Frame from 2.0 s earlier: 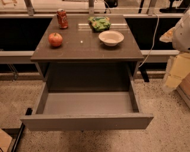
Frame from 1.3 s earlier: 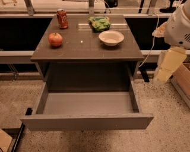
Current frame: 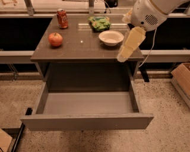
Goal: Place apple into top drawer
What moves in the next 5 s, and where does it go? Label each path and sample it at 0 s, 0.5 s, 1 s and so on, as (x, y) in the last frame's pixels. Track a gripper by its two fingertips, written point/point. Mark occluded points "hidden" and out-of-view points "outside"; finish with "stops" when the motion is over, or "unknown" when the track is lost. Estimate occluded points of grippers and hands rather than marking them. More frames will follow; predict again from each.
robot gripper with yellow fingers: (121, 60)/(123, 20) (99, 56)/(106, 22) (81, 51)/(91, 22) (71, 46)/(81, 22) (65, 43)/(75, 21) (61, 47)/(74, 27) (54, 48)/(69, 29) (50, 48)/(64, 31) (47, 48)/(61, 32) (47, 46)/(57, 34) (47, 45)/(53, 36)

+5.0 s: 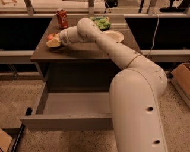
red apple: (54, 40) (56, 40) (60, 41) (67, 53) (74, 66) (73, 68) (72, 72) (73, 80) (75, 85) (74, 88) (75, 94)
robot gripper with yellow fingers: (47, 45)/(53, 36) (49, 44)/(55, 35) (53, 46)/(59, 35) (61, 60)/(66, 48) (68, 74)/(73, 61) (66, 75)/(72, 62) (66, 80)/(72, 66) (67, 87)/(73, 74) (68, 91)/(74, 78) (68, 95)/(74, 82) (70, 101)/(75, 87)

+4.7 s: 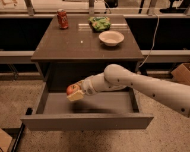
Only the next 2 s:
red apple: (74, 91) (75, 95) (76, 96) (77, 97) (79, 99)
robot gripper with yellow fingers: (69, 98)/(74, 85) (70, 102)/(76, 88) (71, 104)/(76, 90) (71, 105)/(77, 89) (70, 109)/(79, 88)

